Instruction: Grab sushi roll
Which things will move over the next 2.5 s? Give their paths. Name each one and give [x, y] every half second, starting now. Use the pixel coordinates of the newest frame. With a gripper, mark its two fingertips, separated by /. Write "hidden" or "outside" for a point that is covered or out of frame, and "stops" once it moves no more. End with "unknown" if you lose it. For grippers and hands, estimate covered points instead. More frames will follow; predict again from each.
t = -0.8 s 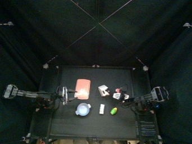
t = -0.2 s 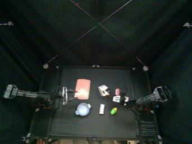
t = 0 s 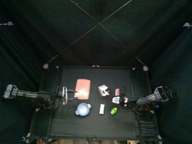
robot's right gripper: [112, 96]/[118, 96] [108, 101]/[114, 101] [103, 107]/[109, 106] [99, 110]/[105, 109] stops

